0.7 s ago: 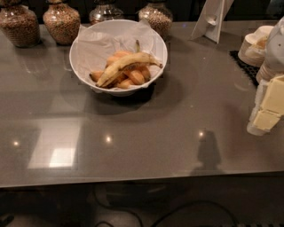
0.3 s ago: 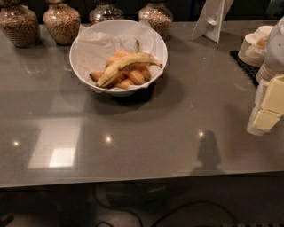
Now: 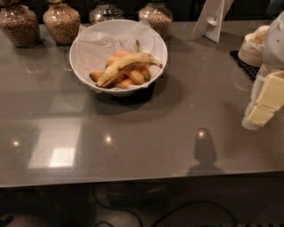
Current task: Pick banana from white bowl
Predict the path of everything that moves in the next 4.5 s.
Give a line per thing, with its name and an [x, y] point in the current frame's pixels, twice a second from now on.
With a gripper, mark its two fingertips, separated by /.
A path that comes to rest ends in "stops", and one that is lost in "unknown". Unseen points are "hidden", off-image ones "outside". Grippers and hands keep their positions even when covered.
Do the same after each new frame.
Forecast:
robot gripper: [249, 126]/[246, 42] [213, 102]/[212, 24] [185, 90]/[184, 16] [163, 84]/[158, 13] [140, 78]/[133, 9] [138, 78]/[131, 21] [137, 78]/[130, 33] [134, 70]/[130, 49] [134, 68]/[132, 50] [135, 67]/[134, 48]

